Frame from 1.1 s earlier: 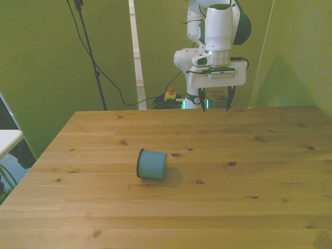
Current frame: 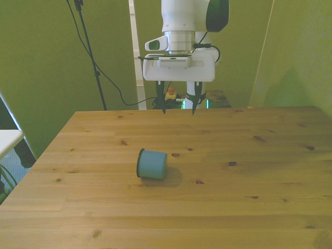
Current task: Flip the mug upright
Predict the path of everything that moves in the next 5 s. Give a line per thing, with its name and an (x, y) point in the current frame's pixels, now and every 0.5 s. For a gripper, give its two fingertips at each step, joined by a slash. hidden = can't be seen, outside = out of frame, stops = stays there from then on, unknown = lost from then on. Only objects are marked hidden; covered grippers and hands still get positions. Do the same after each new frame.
gripper: (165, 110)/(191, 111) (113, 124)/(137, 128) (123, 145)/(148, 145) (134, 157)/(158, 152) (138, 157)/(160, 148) (148, 158)/(167, 142) (153, 163)/(170, 145) (158, 165)/(173, 147) (161, 166)/(176, 147) (163, 165)/(173, 153) (166, 163)/(171, 157)

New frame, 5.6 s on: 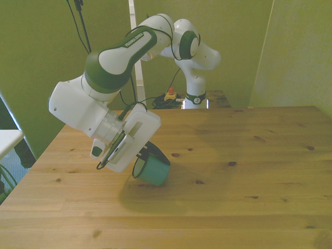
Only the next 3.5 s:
blue enamel mug: (151, 169) (171, 162) (192, 154) (206, 151) (205, 158) (199, 163) (197, 165) (196, 165)
gripper: (170, 163)/(170, 163) (192, 167)/(192, 167) (216, 155)/(216, 155) (222, 143)/(222, 143) (218, 157)/(218, 157) (213, 160)/(213, 160) (212, 159)/(212, 159) (208, 143)/(219, 141)

